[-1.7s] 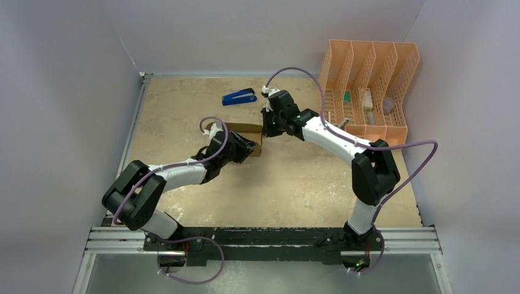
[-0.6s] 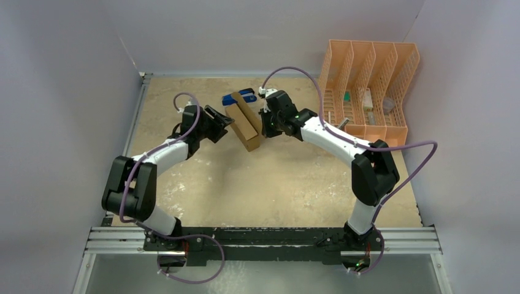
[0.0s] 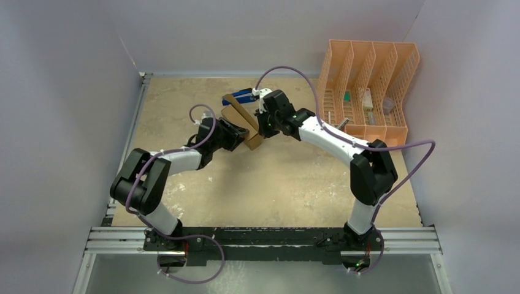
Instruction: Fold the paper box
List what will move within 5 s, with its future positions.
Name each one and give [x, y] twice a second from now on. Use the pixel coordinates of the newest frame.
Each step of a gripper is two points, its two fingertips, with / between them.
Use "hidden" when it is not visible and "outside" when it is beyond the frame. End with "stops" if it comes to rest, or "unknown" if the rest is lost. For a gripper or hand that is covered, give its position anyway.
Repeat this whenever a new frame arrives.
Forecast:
brown cardboard box: [242, 123] [238, 125] [234, 128] [231, 130] [231, 131] stops
robot's left gripper: [243, 138]/[247, 130] [247, 138]/[250, 131] [249, 138]/[251, 131] [250, 139]/[252, 132] [250, 140]/[252, 133] [250, 140]/[252, 134] [242, 142]/[248, 133] [186, 127]/[200, 122] [184, 130]/[199, 132] [194, 125]/[206, 130] [202, 128]/[205, 130]

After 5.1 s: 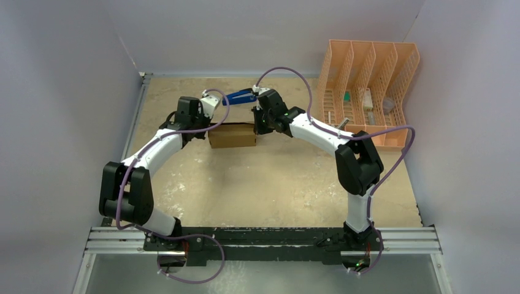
robot's left gripper: [202, 128]/[205, 130] [205, 123]/[206, 124] [206, 128]/[207, 128] [206, 136]/[208, 137] stops

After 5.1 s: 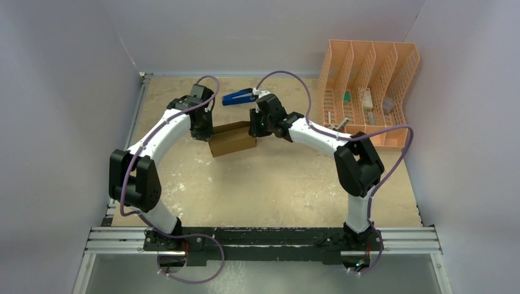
brown cardboard box: [232, 139] [232, 139] [232, 140] [234, 140] [236, 140] [239, 141] [239, 142] [239, 142] [239, 143] [242, 145] [245, 148]
robot's left gripper: [208, 140]/[209, 139] [208, 140]/[209, 140] [208, 144]/[210, 144] [210, 143]/[211, 143] [212, 143]/[213, 143] [213, 142]/[215, 142] [211, 141]/[221, 139] [208, 128]/[216, 123] [212, 144]/[218, 140] [214, 144]/[218, 141] [219, 146]/[223, 144]
robot's right gripper: [250, 133]/[255, 132] [250, 133]/[254, 132] [250, 134]/[255, 133] [260, 130]/[272, 128] [256, 119]/[263, 120] [258, 131]/[264, 132] [260, 131]/[265, 132] [260, 131]/[265, 131] [260, 134]/[265, 134] [261, 136]/[264, 136] [265, 141]/[268, 141]

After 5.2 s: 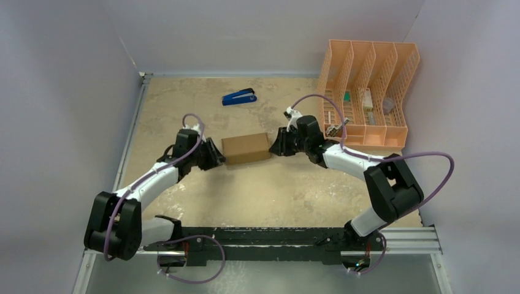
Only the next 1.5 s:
robot's left gripper: [222, 162]/[227, 160] [202, 165]/[213, 160] [160, 136]/[186, 127] [128, 142]/[156, 128]
robot's right gripper: [270, 150]/[274, 149] [278, 154]/[293, 151] [308, 132]/[333, 130] [349, 132]/[377, 138]

